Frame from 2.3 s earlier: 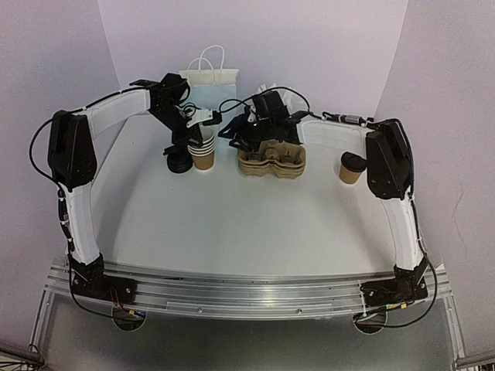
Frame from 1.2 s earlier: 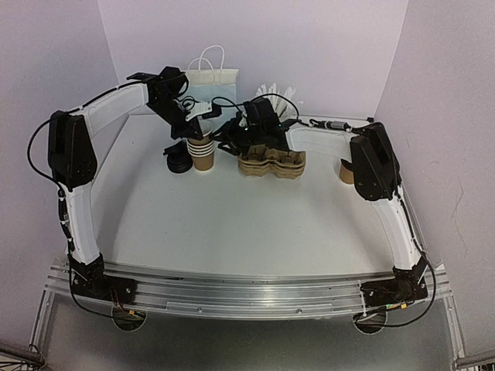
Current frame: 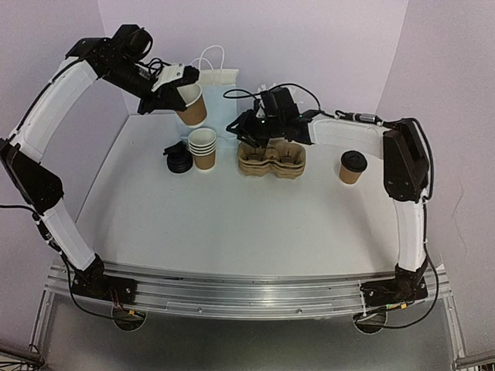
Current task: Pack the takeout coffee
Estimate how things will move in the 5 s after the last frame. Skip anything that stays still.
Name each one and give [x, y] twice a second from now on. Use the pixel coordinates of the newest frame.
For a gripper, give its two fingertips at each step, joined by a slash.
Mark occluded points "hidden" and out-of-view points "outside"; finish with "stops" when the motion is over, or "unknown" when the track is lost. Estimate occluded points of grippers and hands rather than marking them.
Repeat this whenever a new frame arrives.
brown paper cup: [190, 104] [200, 148] [210, 191] [213, 202] stops
black plastic lid: [175, 148] hidden hidden hidden hidden [175, 148] [175, 148] [175, 148] [174, 146] [171, 143] [161, 137]
left gripper: [183, 111]/[186, 107] [193, 156]/[196, 151] [202, 201]/[206, 195] [194, 196]/[198, 189] [179, 173]/[183, 165] [169, 155]/[172, 147] [171, 154]/[173, 147] [173, 153]/[174, 147] [173, 150]/[174, 145] [172, 145]/[171, 140] [160, 142]/[161, 135]
right gripper: [226, 128]/[237, 138] [231, 128]/[241, 136] [237, 128]/[246, 133] [238, 128]/[247, 133] [237, 128]/[246, 133] [237, 129]/[246, 133] [236, 131]/[245, 135] [235, 133]/[245, 137] [235, 135]/[244, 138] [234, 135]/[244, 138] [233, 130]/[243, 134]

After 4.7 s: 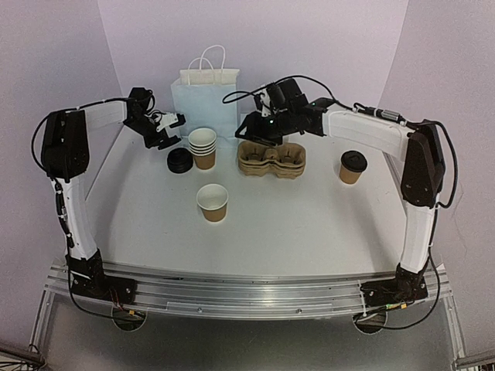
black plastic lid: [170, 142] [156, 135] [164, 160] [183, 183] [191, 180] [194, 180] [198, 179] [205, 175] [212, 177] [213, 191] [212, 195]
left gripper: [171, 145]/[170, 140] [155, 140]/[156, 133] [158, 168]/[160, 159] [174, 191]/[176, 182] [183, 187]/[184, 180] [185, 188]/[186, 179] [184, 191]/[185, 176] [182, 195]/[183, 169] [180, 203]/[182, 171] [184, 220]/[188, 194] [189, 223]/[195, 199]
right gripper: [234, 135]/[244, 138] [233, 128]/[242, 131] [215, 136]/[225, 140] [198, 157]/[209, 160] [197, 169]/[206, 174] [199, 173]/[204, 178] [203, 173]/[206, 177] [208, 170]/[211, 174] [213, 172]/[216, 176] [213, 185]/[217, 189] [212, 188]/[216, 192]

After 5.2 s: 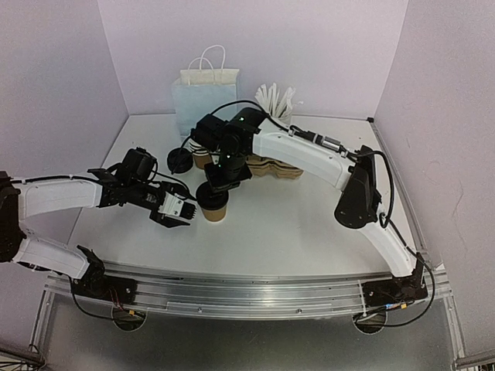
brown paper cup: [213, 202] [213, 202] [213, 202] [214, 201] [215, 201] [217, 201] [219, 201] [217, 201] [217, 201] [220, 203] [228, 208]
black plastic lid: [212, 196] [213, 195] [213, 195] [213, 194] [214, 194] [216, 194] [218, 194] [216, 194] [216, 194] [220, 196] [227, 202]
left gripper: [191, 224]/[197, 200] [192, 224]/[198, 201] [191, 214]/[197, 191] [192, 212]/[198, 191] [194, 212]/[200, 193] [199, 209]/[202, 187] [203, 206]/[205, 182] [217, 202]/[214, 177] [220, 199]/[217, 180] [220, 202]/[220, 183] [228, 208]/[227, 190]
right gripper: [212, 189]/[216, 192] [213, 188]/[217, 192] [213, 187]/[217, 190] [215, 186]/[219, 189] [217, 185]/[220, 189] [219, 185]/[223, 189] [221, 185]/[225, 189] [218, 185]/[222, 189] [218, 185]/[222, 189] [220, 186]/[224, 190] [226, 194]/[230, 198]

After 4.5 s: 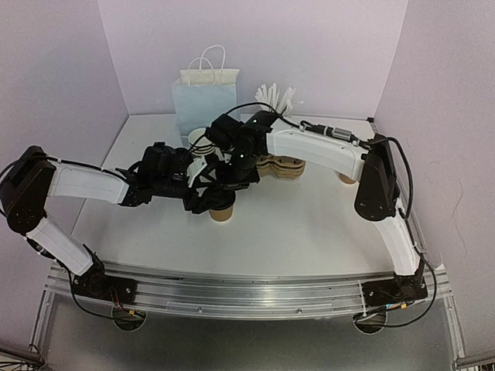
brown paper cup: [220, 203] [228, 208] [235, 212] [239, 213] [235, 218] [227, 223] stops
black plastic lid: [220, 196] [227, 202] [234, 206] [238, 208] [235, 212] [227, 217] stops
left gripper: [220, 202]/[220, 183] [228, 208]/[227, 190] [234, 212]/[233, 193] [238, 214]/[237, 194] [235, 219]/[234, 197] [224, 226]/[224, 198] [214, 228]/[214, 199] [211, 231]/[212, 206] [208, 234]/[210, 213] [207, 233]/[209, 215] [207, 227]/[210, 211]
right gripper: [220, 186]/[224, 190] [226, 194]/[230, 198] [234, 203]/[238, 206] [238, 208]/[242, 211] [234, 213]/[237, 216] [226, 218]/[229, 221] [222, 215]/[225, 218] [226, 211]/[230, 214] [230, 207]/[234, 211] [231, 206]/[235, 210] [228, 209]/[232, 212]

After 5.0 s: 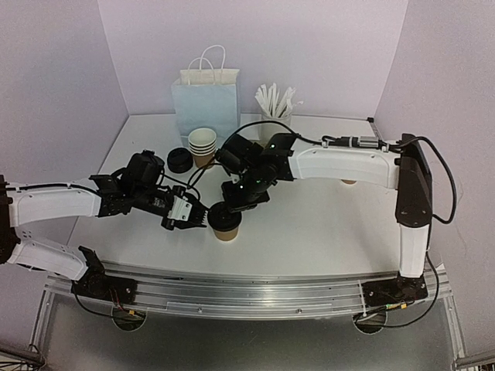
brown paper cup: [225, 223] [225, 222] [223, 222] [216, 226] stops
black plastic lid: [224, 216] [224, 216] [222, 216] [215, 220] stops
left gripper: [207, 226]/[210, 210] [211, 228]/[214, 212] [209, 232]/[214, 207] [198, 235]/[206, 208] [193, 229]/[200, 205] [193, 231]/[198, 212] [193, 234]/[197, 220] stops
right gripper: [227, 209]/[231, 213] [227, 209]/[231, 213] [227, 210]/[231, 213] [217, 210]/[222, 213] [198, 195]/[206, 198] [208, 201]/[214, 204] [217, 209]/[222, 213] [216, 213]/[221, 216] stops

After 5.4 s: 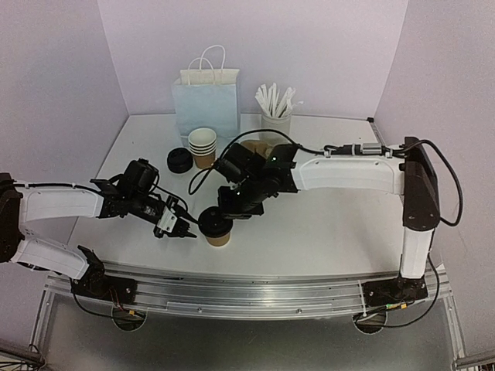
left gripper: [197, 237]/[200, 223] [199, 241]/[200, 228] [197, 240]/[198, 223] [189, 227]/[192, 208] [183, 219]/[185, 193] [181, 222]/[183, 191] [182, 227]/[184, 195] stops
right gripper: [220, 215]/[225, 219] [220, 213]/[224, 217] [214, 211]/[219, 215] [220, 212]/[224, 215] [211, 203]/[220, 206] [210, 209]/[216, 212] [206, 215]/[212, 219] [205, 219]/[211, 222] stops

